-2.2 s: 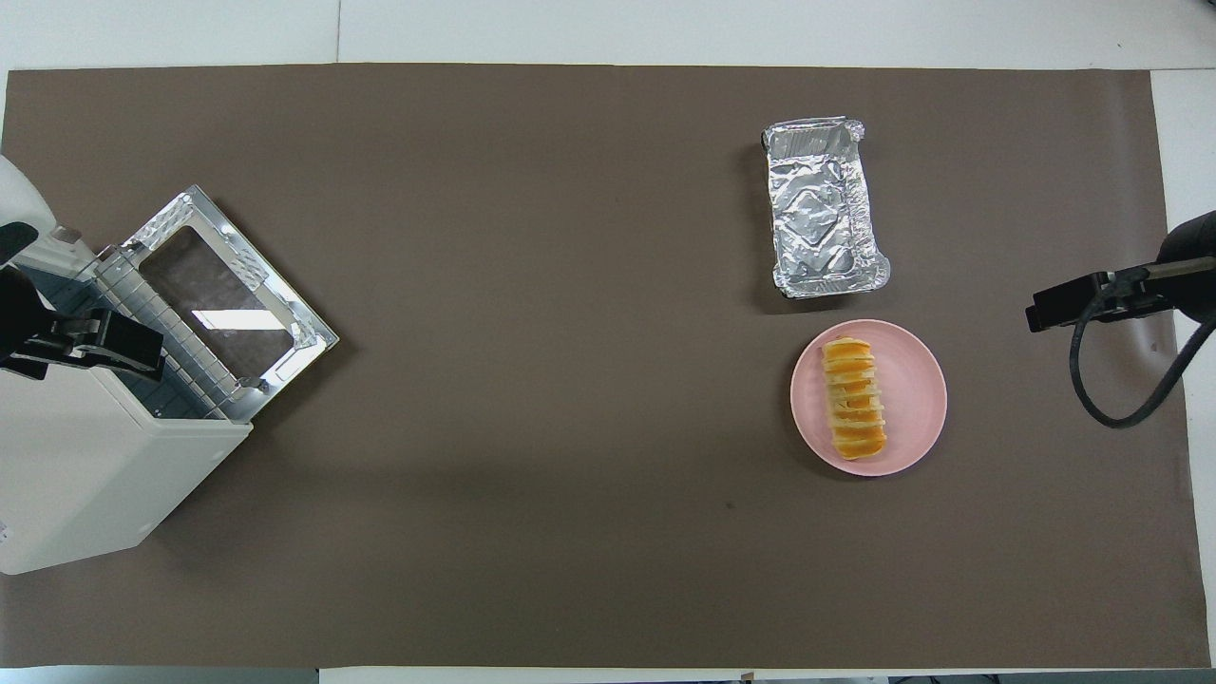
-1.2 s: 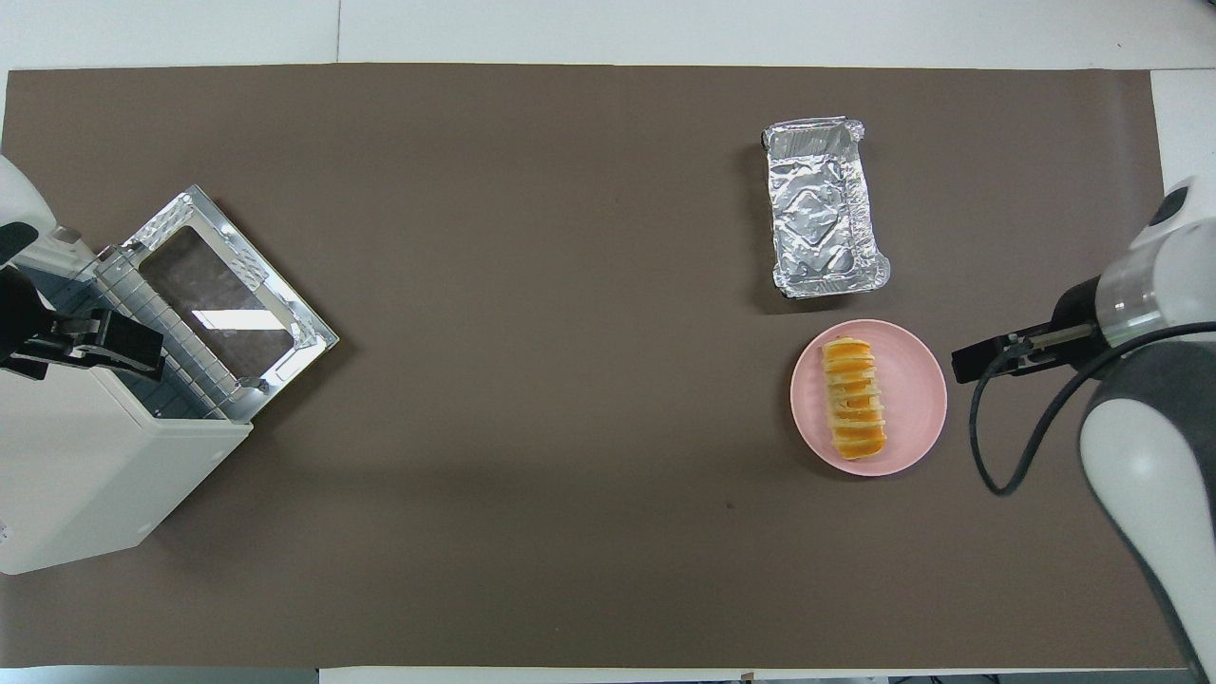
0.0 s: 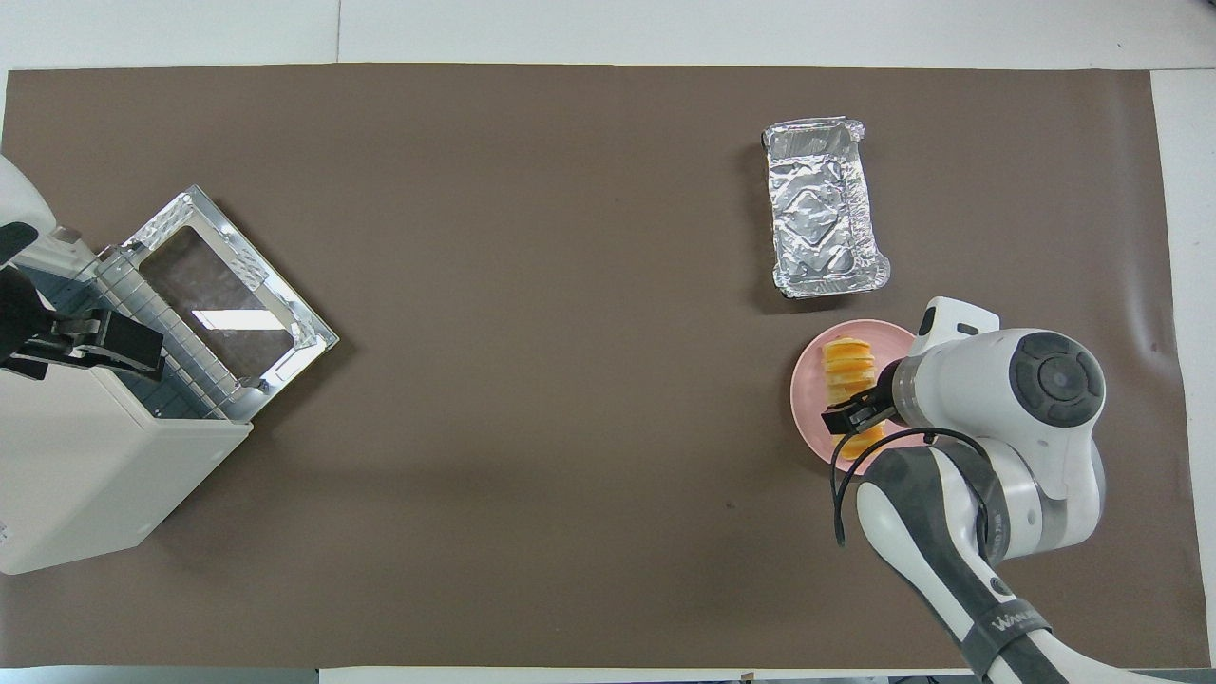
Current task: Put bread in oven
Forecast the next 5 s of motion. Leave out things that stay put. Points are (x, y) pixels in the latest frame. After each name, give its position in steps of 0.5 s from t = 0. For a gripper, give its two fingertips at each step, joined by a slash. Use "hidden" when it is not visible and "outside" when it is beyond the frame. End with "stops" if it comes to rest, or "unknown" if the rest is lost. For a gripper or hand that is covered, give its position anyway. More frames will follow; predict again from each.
ridged yellow bread loaf: (855, 397) (855, 397) (857, 395) (870, 372) (890, 270) (833, 205) (813, 202) (807, 207) (806, 209) (808, 210) (814, 217)
robot's right gripper: (896, 379)/(837, 410) (878, 381)/(824, 412) (859, 387)/(840, 398) (870, 374)/(863, 378) (894, 261)/(886, 264) (843, 195)/(835, 197) (813, 195)/(806, 197) (832, 196)/(798, 208) (889, 172)/(831, 192) (888, 192)/(850, 204) (865, 202)/(864, 202)

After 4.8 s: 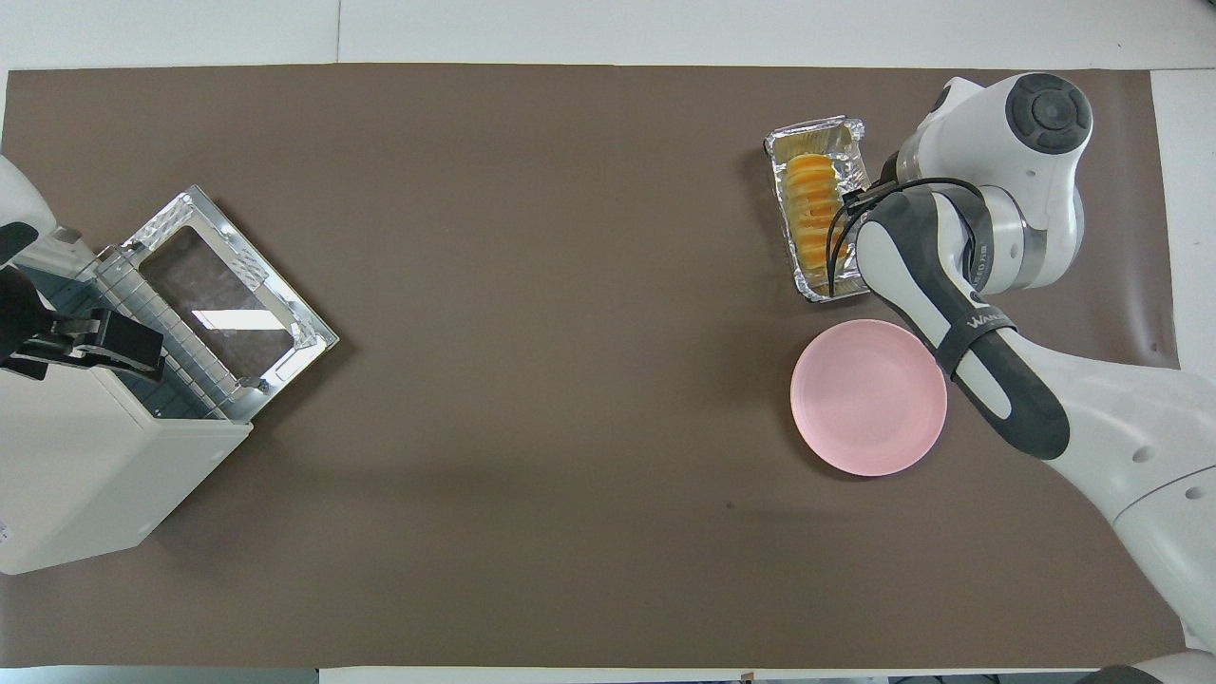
ridged yellow bread loaf: (815, 211) (804, 229) (640, 244) (523, 283) (526, 314) (526, 319) (526, 319) (526, 319) (526, 319) (526, 319) (508, 310)
aluminium foil tray: (828, 207) (811, 223) (644, 239) (526, 281) (530, 312) (530, 319) (530, 319) (530, 319) (530, 319) (530, 319) (510, 309)
robot's left gripper: (150, 367)/(40, 367) (150, 367)/(40, 367) (150, 367)/(40, 367) (150, 367)/(40, 367) (159, 367)/(49, 365) (199, 350)/(92, 348) (319, 315)/(222, 318) (575, 305)/(499, 314) (612, 323)/(552, 333) (597, 324)/(565, 330) (579, 327)/(578, 327)
robot's right gripper: (867, 201)/(864, 202) (862, 206)/(861, 207) (701, 225)/(699, 226) (581, 272)/(579, 273) (577, 306)/(576, 306) (591, 314)/(565, 315) (715, 250)/(639, 249) (912, 211)/(833, 226) (1070, 240)/(978, 264) (1115, 284)/(1018, 308) (1132, 288)/(1034, 309)

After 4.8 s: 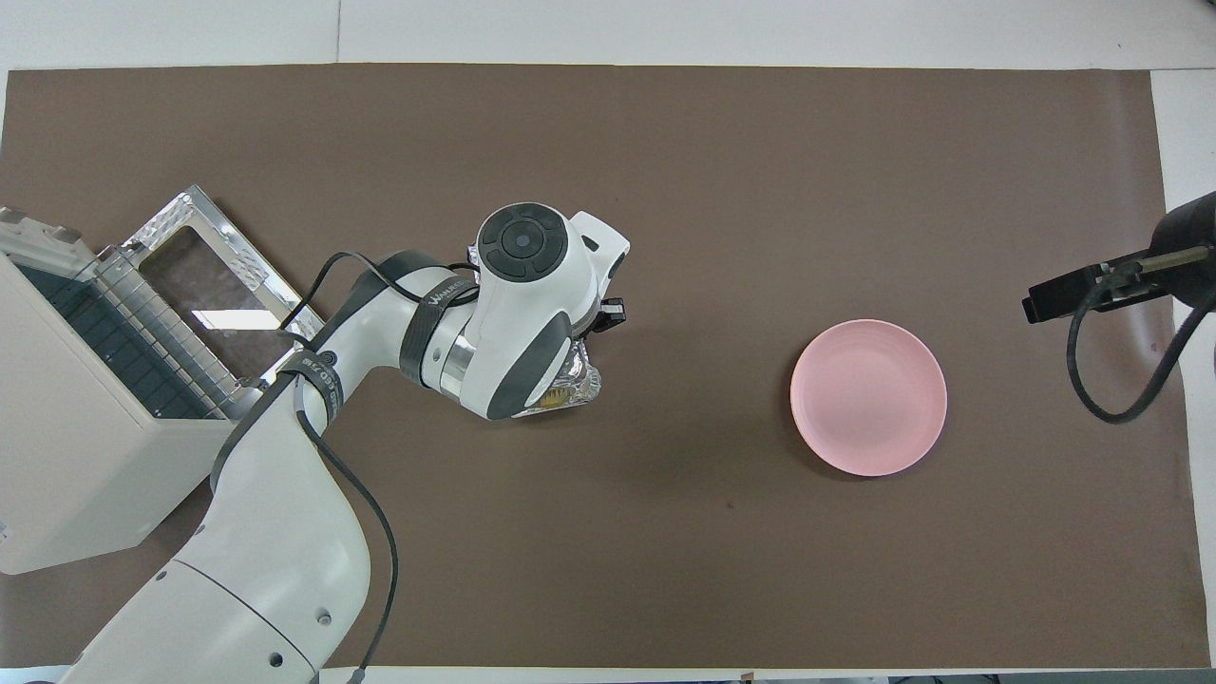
ridged yellow bread loaf: (528, 319) (464, 290) (268, 256) (190, 281) (129, 302) (115, 326) (116, 328) (111, 339) stops
aluminium foil tray: (532, 319) (464, 286) (268, 254) (188, 277) (129, 297) (115, 315) (116, 317) (111, 326) stops
robot's left gripper: (579, 327)/(578, 327) (539, 288)/(537, 288) (337, 224)/(335, 225) (246, 248)/(245, 249) (185, 268)/(184, 269) (168, 295)/(167, 296) (177, 296)/(176, 297) (165, 312)/(164, 313) (178, 314)/(157, 326) (182, 260)/(107, 302) (120, 285)/(20, 309)

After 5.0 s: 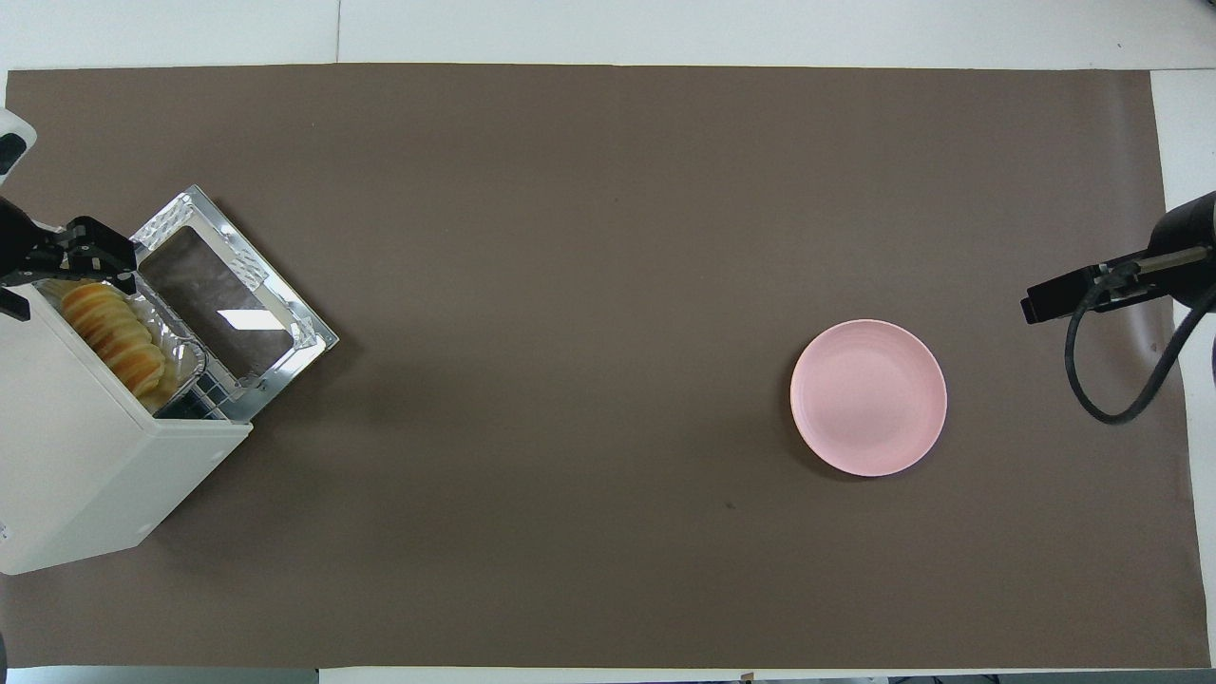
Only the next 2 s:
robot's left gripper: (122, 283)/(23, 308) (105, 330)/(2, 337) (132, 331)/(30, 333) (162, 326)/(59, 322) (157, 293)/(55, 292)

